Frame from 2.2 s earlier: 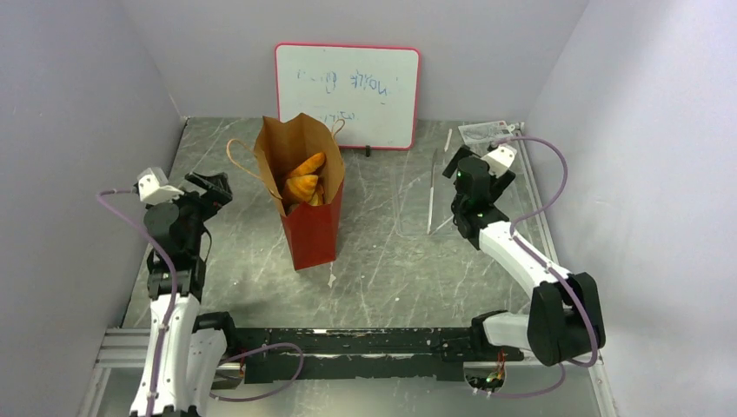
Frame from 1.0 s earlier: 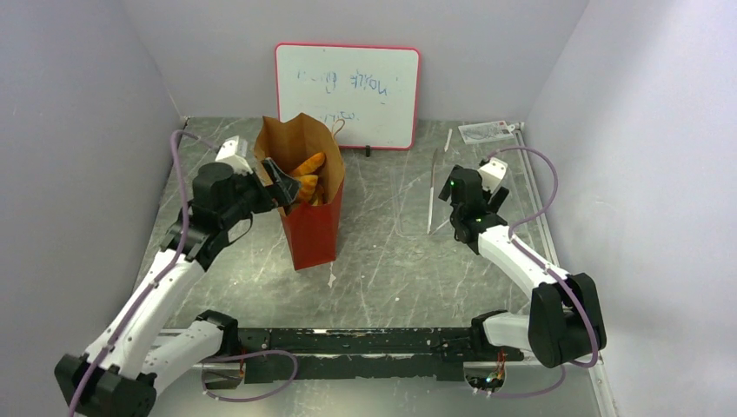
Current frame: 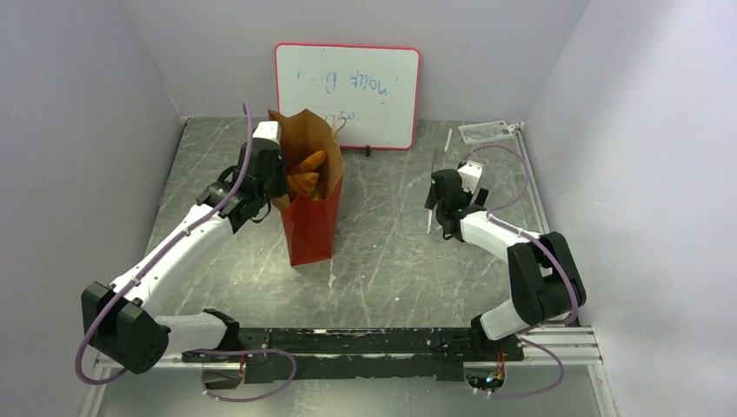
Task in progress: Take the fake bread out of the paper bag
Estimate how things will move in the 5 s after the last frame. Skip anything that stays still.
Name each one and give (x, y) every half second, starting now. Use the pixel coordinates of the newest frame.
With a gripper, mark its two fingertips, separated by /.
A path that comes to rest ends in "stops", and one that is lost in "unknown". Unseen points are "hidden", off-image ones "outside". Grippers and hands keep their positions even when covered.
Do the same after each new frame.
red paper bag: (306, 190) (309, 188) (309, 201) (311, 201) (312, 202) (312, 202) (311, 202) (308, 203) stops
long orange bread loaf: (306, 168) (320, 170) (325, 185) (325, 185) (326, 186) (326, 187) (326, 189) (326, 194) (326, 198) (326, 202) (327, 204)
fake croissant: (302, 184) (305, 183) (306, 193) (308, 194) (309, 195) (309, 196) (309, 197) stops
white-handled tongs: (442, 196) (442, 196) (442, 196) (442, 196) (442, 195) (441, 192) (441, 190) (440, 188) (439, 187) (435, 194) (427, 212)
robot's left gripper: (282, 178)/(283, 177) (271, 157)/(271, 158) (281, 169)/(282, 169) (289, 176)/(290, 176) (290, 180)/(291, 180) (294, 183)/(294, 183) (297, 184)/(297, 184) (303, 194)/(303, 194) (303, 199)/(304, 199) (303, 203)/(304, 203) (304, 206)/(305, 206)
robot's right gripper: (439, 199)/(469, 210) (434, 201)/(464, 211) (432, 205)/(462, 215) (429, 208)/(459, 217) (429, 200)/(459, 210) (431, 201)/(454, 209) (430, 196)/(456, 205) (434, 200)/(450, 206) (431, 196)/(447, 201) (421, 206)/(438, 209) (419, 233)/(436, 235)

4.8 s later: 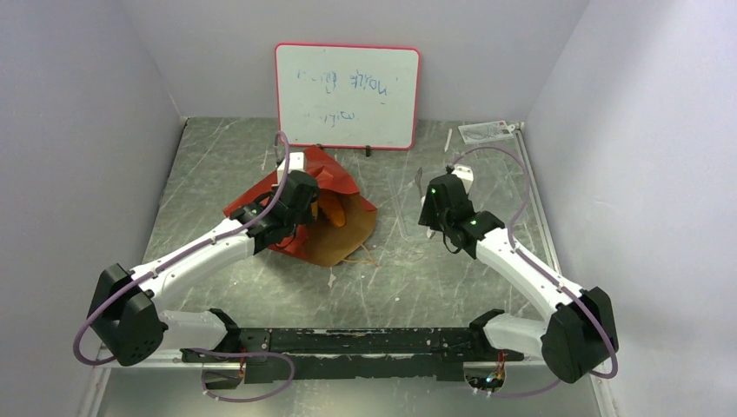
long orange bread loaf: (327, 204) (327, 205) (328, 199) (330, 195) (330, 194) (332, 195) (334, 198) (336, 203) (338, 208) (339, 210) (344, 214)
white-handled tongs: (431, 203) (423, 222) (418, 234) (404, 240) (378, 248) (360, 242) (353, 240) (350, 244) (352, 247) (353, 246) (360, 248)
robot's left gripper: (304, 205)/(305, 205) (305, 206)/(306, 206) (313, 202)/(313, 202) (319, 196)/(320, 196) (320, 194)/(321, 194) (320, 194)/(321, 193) (316, 194)/(317, 194) (313, 197)/(313, 197) (305, 208)/(306, 208) stops
robot's right gripper: (424, 214)/(440, 218) (418, 237)/(434, 239) (417, 248)/(434, 249) (409, 253)/(425, 253) (388, 264)/(403, 260) (365, 255)/(380, 251) (364, 255)/(378, 250) (359, 268)/(376, 260) (366, 265)/(372, 262) (362, 265)/(370, 262) (368, 267)/(377, 263)

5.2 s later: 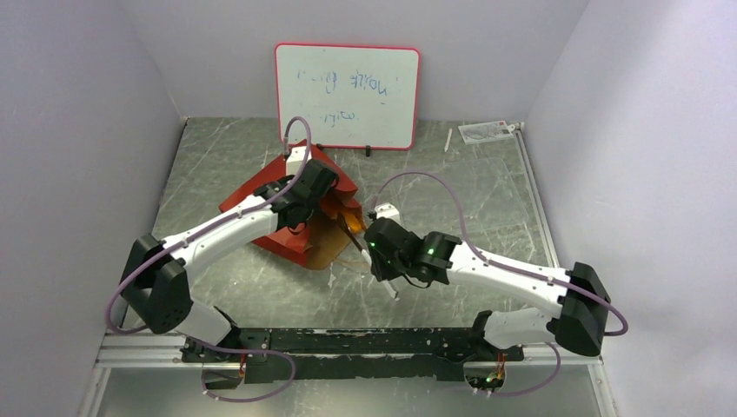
red paper bag: (296, 210) (294, 204) (293, 199) (291, 195) (290, 196) (289, 197) stops
long orange bread loaf: (347, 217) (355, 212) (363, 208) (373, 205) (400, 186) (429, 163) (456, 166) (479, 185) (491, 188) (490, 185) (486, 184)
white-handled tongs: (365, 250) (379, 242) (392, 234) (405, 228) (424, 217) (443, 203) (458, 204) (471, 215) (479, 216) stops
robot's right gripper: (376, 269)/(385, 266) (389, 260)/(399, 257) (398, 249)/(409, 247) (413, 242)/(424, 239) (425, 229)/(437, 227) (441, 215)/(454, 217) (455, 218)/(465, 223) (462, 229)/(471, 235) (473, 226)/(480, 234) (473, 226)/(478, 234) (469, 228)/(477, 240)

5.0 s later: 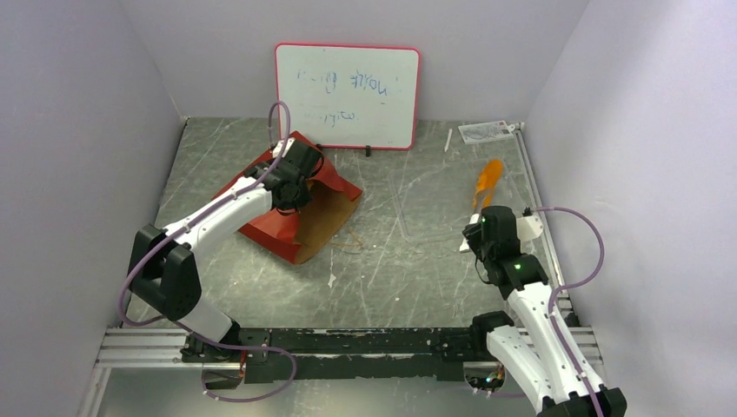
long orange bread loaf: (487, 184) (480, 185) (480, 185) (480, 185) (480, 185) (479, 185) (466, 186) (455, 185) stops
fake croissant: (302, 183) (302, 183) (302, 183) (303, 184) (304, 185) (303, 189) (297, 192) (292, 195) stops
white-handled tongs: (479, 215) (479, 220) (473, 210) (444, 209) (407, 220) (401, 223) (385, 219) (377, 214) (391, 212) (405, 210) (419, 218)
robot's left gripper: (299, 202)/(300, 202) (300, 202)/(301, 202) (302, 199)/(303, 199) (301, 198)/(302, 198) (296, 197)/(297, 197) (292, 198)/(293, 197) (282, 197)/(282, 197) stops
robot's right gripper: (470, 228)/(477, 238) (467, 232)/(475, 243) (470, 217)/(478, 227) (438, 217)/(447, 224) (408, 231)/(417, 236) (397, 238)/(406, 243) (379, 239)/(388, 243) (364, 222)/(373, 226) (372, 213)/(381, 216) (401, 218)/(411, 221) (408, 232)/(419, 236)

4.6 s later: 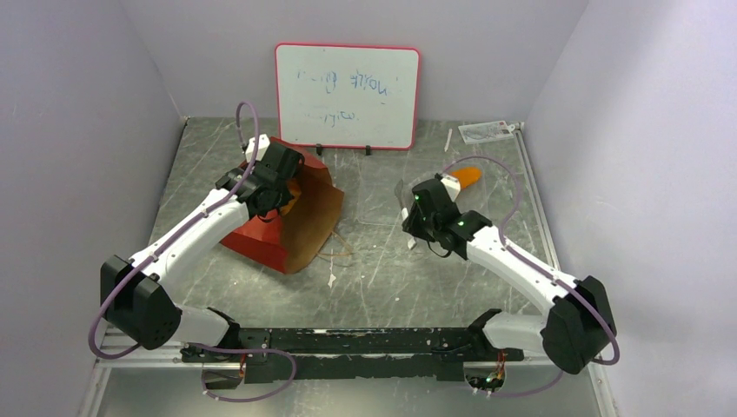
white-handled tongs: (409, 212) (423, 221) (435, 229) (428, 227) (419, 224) (400, 229) (381, 233) (360, 234) (339, 235) (329, 231) (320, 226)
robot's right gripper: (406, 224)/(416, 228) (412, 236)/(423, 240) (430, 244)/(441, 249) (427, 240)/(439, 243) (416, 234)/(428, 236) (408, 241)/(418, 241) (393, 248)/(403, 247) (369, 252)/(378, 252) (348, 245)/(356, 247) (335, 240)/(342, 244) (327, 235)/(333, 240)

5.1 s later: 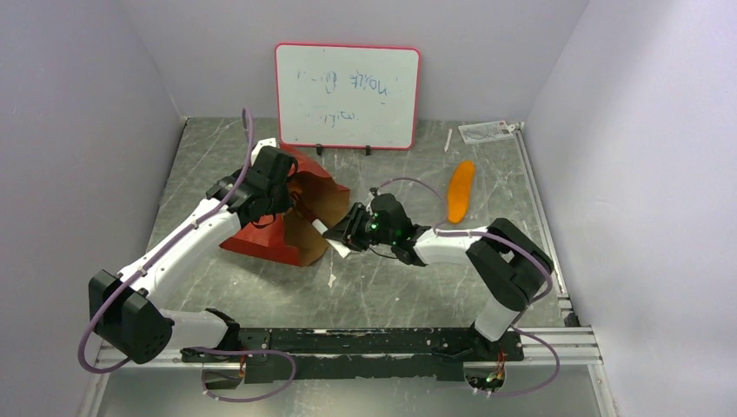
white-handled tongs: (318, 225) (310, 220) (304, 217) (316, 222) (329, 229) (320, 228) (309, 221) (307, 217) (316, 221) stops
robot's right gripper: (325, 235)/(331, 240) (317, 230)/(322, 235) (310, 228)/(315, 232) (320, 227)/(325, 232) (338, 240)/(344, 244) (326, 237)/(332, 241) (313, 231)/(319, 236) (313, 227)/(320, 231) (328, 236)/(334, 240) (326, 238)/(332, 242) (319, 237)/(326, 241)

